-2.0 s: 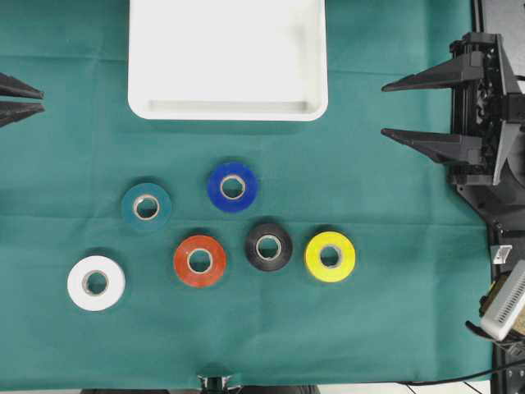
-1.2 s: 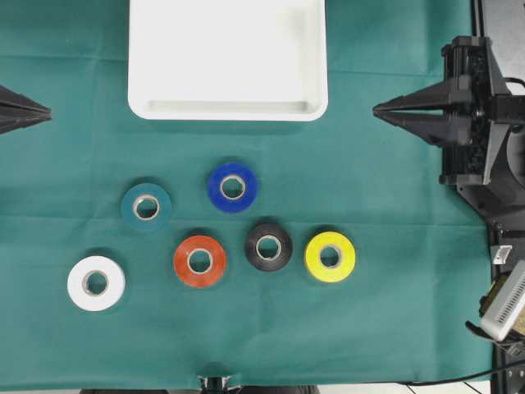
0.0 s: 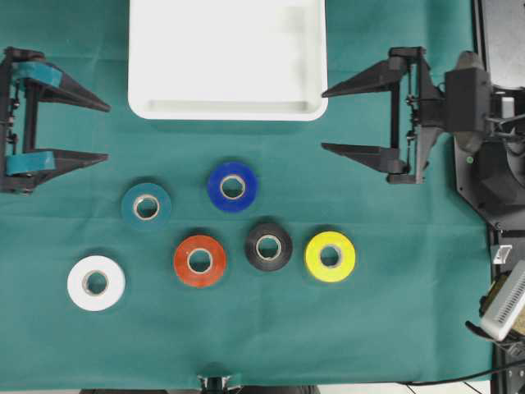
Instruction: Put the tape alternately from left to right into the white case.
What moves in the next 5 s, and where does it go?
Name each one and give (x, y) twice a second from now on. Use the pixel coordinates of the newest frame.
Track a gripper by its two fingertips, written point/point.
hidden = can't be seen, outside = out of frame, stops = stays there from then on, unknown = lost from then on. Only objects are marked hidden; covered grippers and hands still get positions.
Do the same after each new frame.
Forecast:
robot's left gripper: (108, 103)/(105, 165) (134, 113)/(132, 172) (143, 120)/(141, 176) (150, 127)/(148, 181) stops
robot's right gripper: (326, 152)/(327, 90) (292, 155)/(293, 95) (280, 157)/(281, 100) (280, 167)/(284, 115) (282, 174)/(285, 122) (282, 177)/(284, 125) (283, 195)/(284, 143) (289, 228)/(286, 176) (288, 241)/(284, 189) (273, 246)/(273, 197) (266, 247)/(270, 200)

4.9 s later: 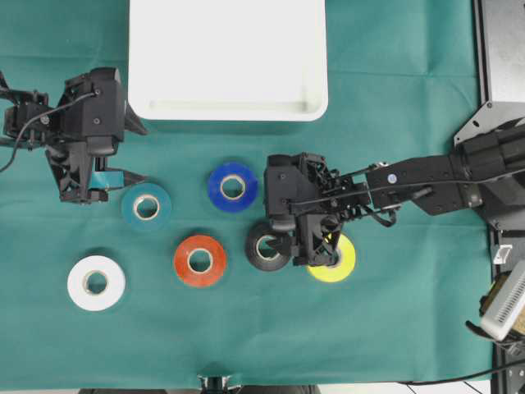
black tape roll: (268, 247) (267, 242) (267, 237) (262, 247) (260, 250) (252, 219) (242, 136) (231, 70) (227, 28) (228, 18) (228, 19)
robot's right gripper: (268, 247)/(271, 200) (265, 246)/(268, 202) (269, 226)/(269, 220) (263, 233)/(263, 227) (259, 237)/(259, 232) (251, 206)/(251, 200) (243, 123)/(245, 117) (233, 57)/(235, 52) (230, 13)/(232, 8) (231, 3)/outside (231, 4)/outside

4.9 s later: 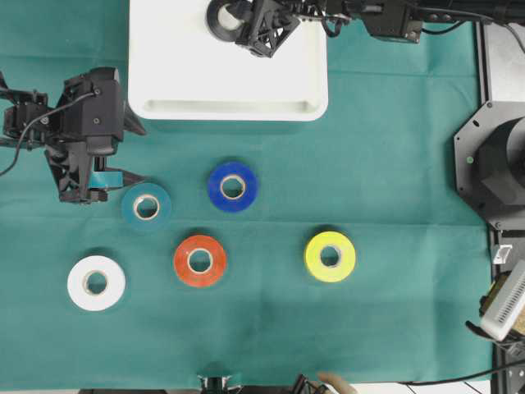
robot's left gripper: (147, 129)/(145, 182) (147, 129)/(145, 182) (147, 129)/(145, 182) (147, 129)/(145, 182) (147, 129)/(145, 182) (147, 129)/(145, 182) (147, 129)/(146, 182) (147, 138)/(144, 190) (148, 152)/(143, 204) (152, 158)/(148, 208) (156, 160)/(151, 209)
robot's right gripper: (231, 4)/outside (220, 23)/outside (221, 28)/outside (224, 70)/(241, 22) (235, 125)/(243, 72) (256, 170)/(257, 116) (265, 177)/(264, 123) stops

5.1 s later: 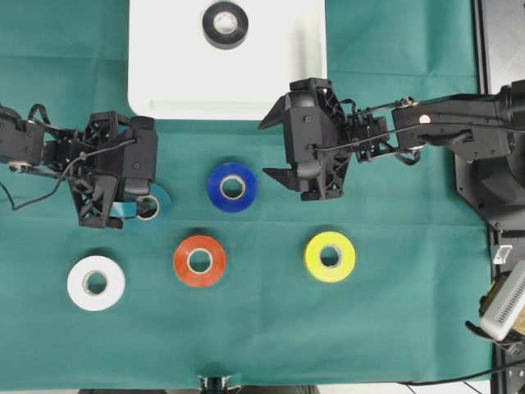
teal tape roll: (146, 207) (145, 205) (145, 204) (144, 203) (144, 201) (160, 175) (181, 135) (204, 94) (218, 71) stops
robot's left gripper: (155, 161)/(151, 209) (156, 164)/(152, 206) (155, 180)/(153, 192) (154, 180)/(153, 192) (153, 177)/(152, 189) (161, 163)/(160, 176) (190, 107)/(191, 120) (209, 66)/(210, 79) (223, 44)/(224, 56) (223, 41)/(224, 53) (223, 25)/(228, 66)

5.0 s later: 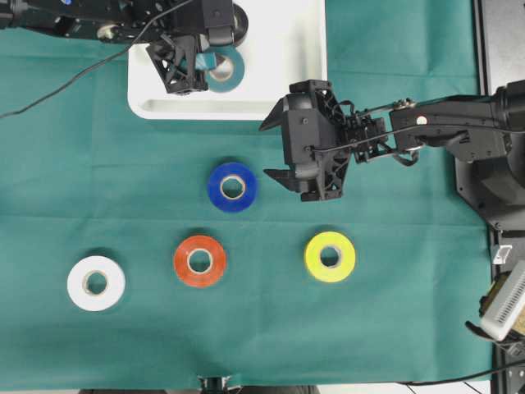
robot's left gripper: (223, 29)/(227, 62) (223, 18)/(229, 72) (225, 32)/(229, 88) (211, 72)/(208, 128) (189, 103)/(182, 160) (161, 115)/(157, 172) stops
robot's right gripper: (266, 178)/(265, 125) (266, 178)/(265, 125) (266, 179)/(265, 125) (266, 179)/(265, 125) (266, 178)/(265, 125) (266, 178)/(265, 125) (265, 179)/(264, 126) (262, 197)/(257, 143) (252, 231)/(246, 178) (227, 253)/(219, 199) (204, 266)/(195, 213)

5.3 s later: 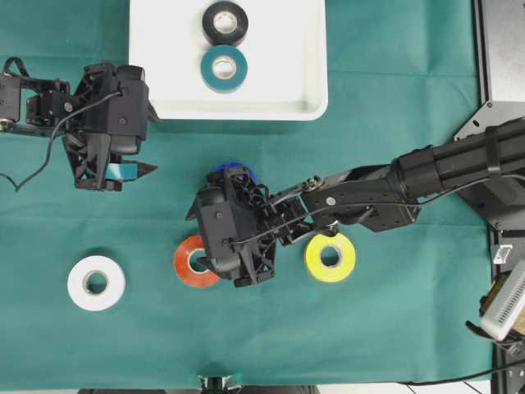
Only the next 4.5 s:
red tape roll: (199, 261) (199, 261) (199, 260) (198, 257) (196, 256) (193, 240) (192, 217) (188, 176) (183, 129) (178, 83)
robot's right gripper: (199, 268)/(191, 215) (197, 266)/(192, 214) (196, 262)/(192, 212) (193, 242)/(193, 235) (193, 243)/(192, 236) (193, 238)/(193, 232) (193, 215)/(193, 209) (188, 138)/(189, 132) (185, 91)/(187, 85) (180, 59)/(182, 53)

